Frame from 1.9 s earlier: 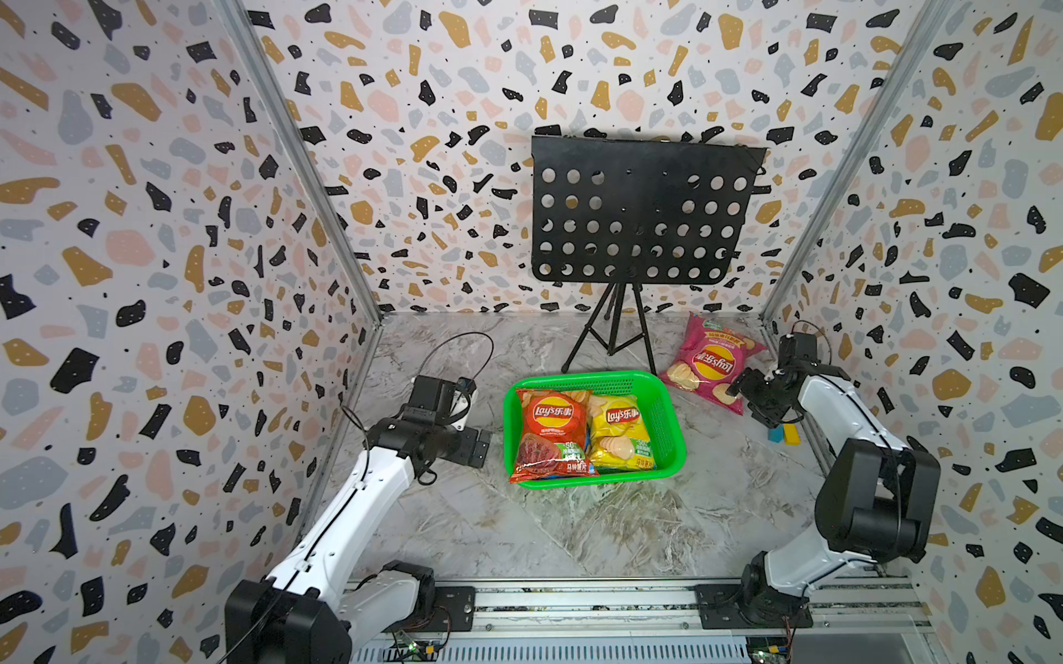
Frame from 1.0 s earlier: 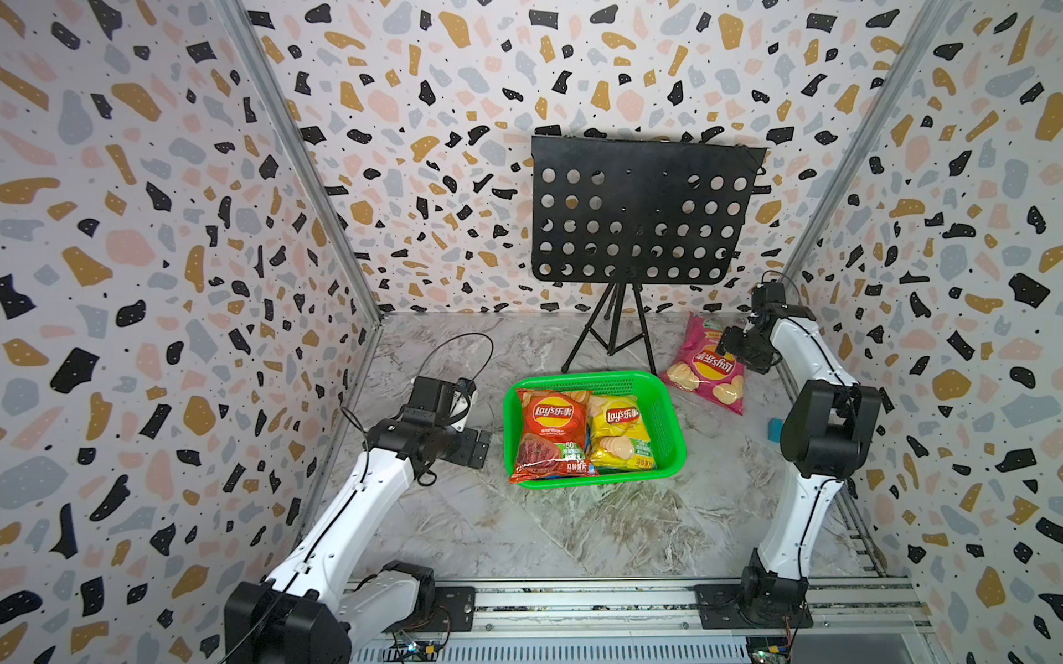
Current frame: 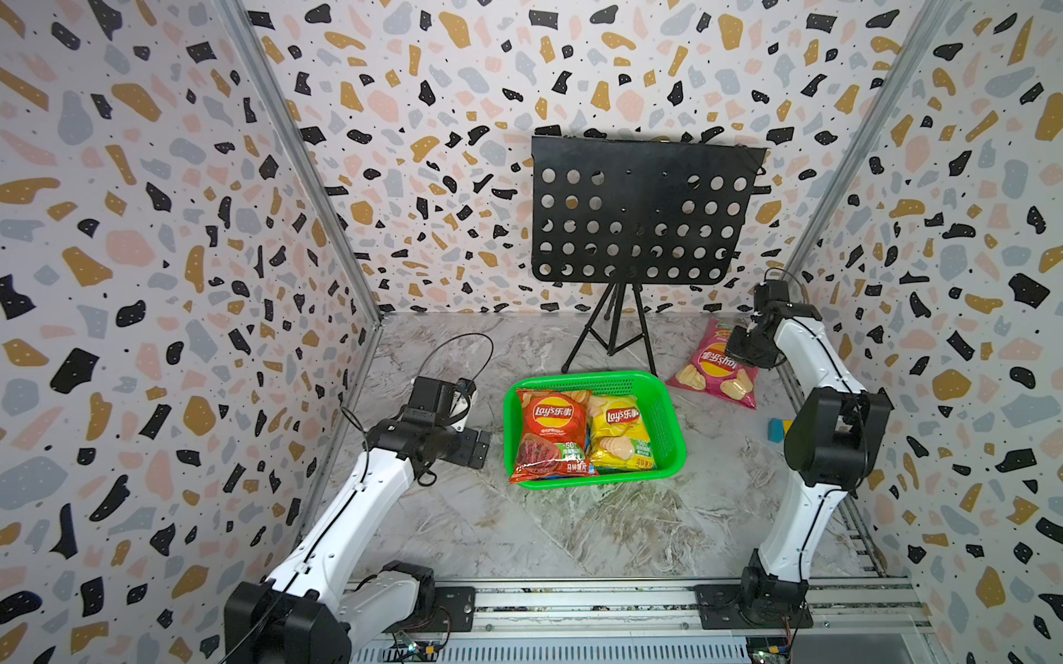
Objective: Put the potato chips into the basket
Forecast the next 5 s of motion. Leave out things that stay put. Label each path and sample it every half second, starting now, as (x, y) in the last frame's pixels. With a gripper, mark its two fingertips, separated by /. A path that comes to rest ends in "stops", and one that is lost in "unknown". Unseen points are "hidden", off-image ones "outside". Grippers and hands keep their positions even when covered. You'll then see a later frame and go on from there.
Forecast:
pink potato chip bag: (719, 364) (728, 365) (718, 390) (699, 426) (677, 436) (647, 448) (630, 479) (634, 529) (633, 539) stops
left gripper: (483, 468)/(492, 435) (485, 469)/(494, 436) (489, 466)/(503, 436) (496, 459)/(515, 435) (517, 450)/(535, 432) (529, 451)/(545, 438) (529, 460)/(543, 449) (528, 463)/(543, 451) (502, 467)/(519, 450) (497, 490)/(515, 470) (497, 489)/(515, 469)
right gripper: (726, 347)/(736, 359) (740, 351)/(748, 361) (733, 376)/(740, 386) (716, 411)/(721, 421) (690, 420)/(698, 431) (665, 428)/(674, 439) (650, 433)/(661, 444) (644, 436)/(661, 451) (659, 490)/(668, 505) (647, 508)/(652, 524) (655, 515)/(660, 526)

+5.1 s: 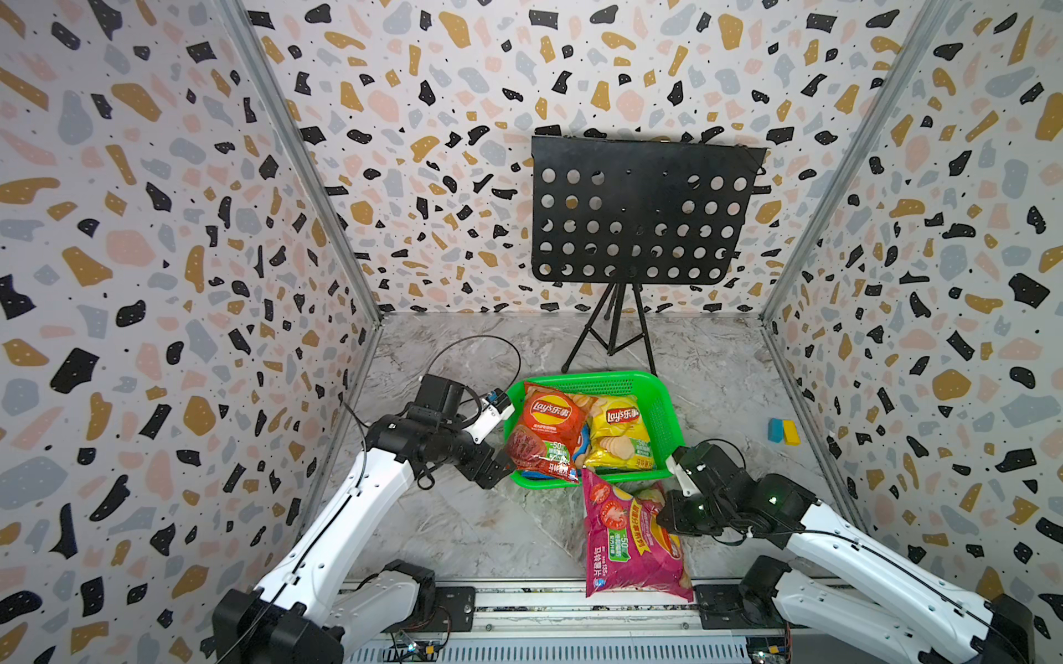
pink potato chip bag: (635, 538) (666, 525) (663, 473) (646, 442) (631, 438) stops
left gripper: (497, 488)/(515, 468) (497, 488)/(515, 468) (497, 490)/(513, 470) (497, 490)/(513, 470) (497, 488)/(513, 469) (497, 488)/(513, 468) (497, 488)/(513, 467) (495, 487)/(513, 465) (492, 484)/(509, 461) (479, 471)/(490, 444) (465, 458)/(470, 427)
right gripper: (656, 516)/(661, 526) (684, 501)/(691, 515) (679, 447)/(688, 460) (653, 413)/(661, 425) (627, 416)/(636, 425) (613, 409)/(630, 419) (619, 387)/(635, 410) (612, 410)/(622, 431) (615, 424)/(624, 444) (657, 419)/(662, 446) (699, 413)/(699, 448)

